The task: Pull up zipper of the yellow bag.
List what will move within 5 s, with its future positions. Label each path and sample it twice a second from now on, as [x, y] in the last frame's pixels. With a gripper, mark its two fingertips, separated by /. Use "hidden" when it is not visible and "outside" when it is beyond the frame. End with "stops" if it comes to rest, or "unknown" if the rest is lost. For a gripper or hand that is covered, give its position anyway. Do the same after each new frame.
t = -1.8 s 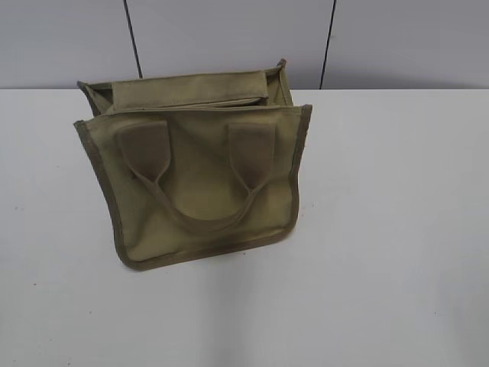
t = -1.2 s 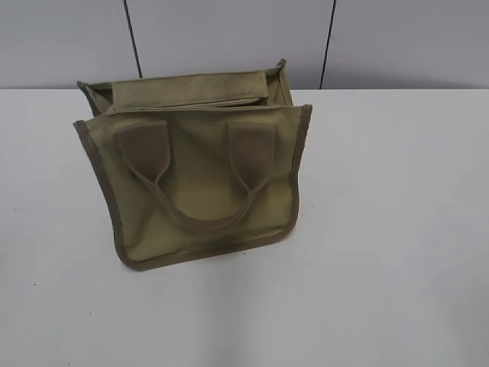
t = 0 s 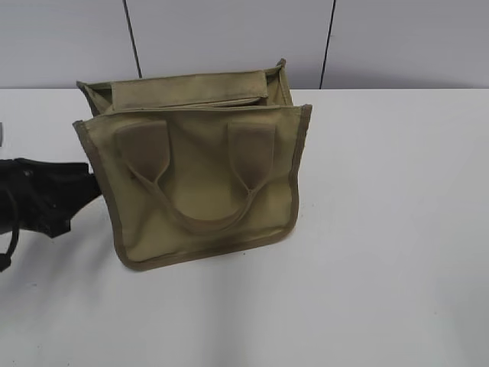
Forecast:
silver zipper pull: hidden hidden hidden [63, 104] [66, 100] [72, 92] [75, 89] [75, 89] [75, 89] [75, 91] [86, 84]
robot's left gripper: [76, 159]/[93, 168] [112, 177]/[126, 187] [127, 171]/[133, 176] [119, 160]/[120, 160] [53, 94]/[54, 95] [52, 63]/[52, 63] [52, 63]/[53, 63] [52, 63]/[53, 64] [52, 63]/[53, 64] [54, 62]/[54, 63] [59, 59]/[60, 59]
robot's right gripper: outside outside outside outside outside outside [430, 114]/[474, 107] [153, 75]/[204, 76] [62, 87]/[92, 87] [65, 96]/[89, 99] [76, 95]/[83, 97]

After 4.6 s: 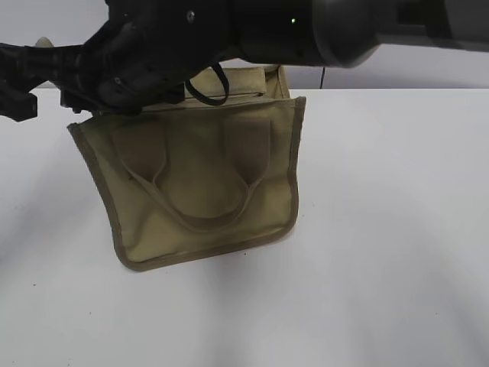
silver zipper pull: [75, 92] [90, 82] [106, 71] [151, 79] [209, 95] [240, 95] [271, 94] stops
robot's left gripper: [55, 62]/[55, 62] [59, 59]/[60, 59] [58, 61]/[58, 61] [45, 77]/[46, 77] [37, 84]/[37, 84] [37, 84]/[37, 84] [36, 83]/[38, 85] outside/[41, 138] [21, 191]/[56, 203] outside outside
robot's right gripper: [66, 99]/[89, 102] [81, 100]/[82, 100] [103, 93]/[103, 93] [146, 90]/[146, 90] [231, 118]/[231, 118] [271, 113]/[271, 113] [284, 102]/[289, 101] [275, 102]/[314, 89] [317, 74]/[359, 57] [475, 190]/outside outside

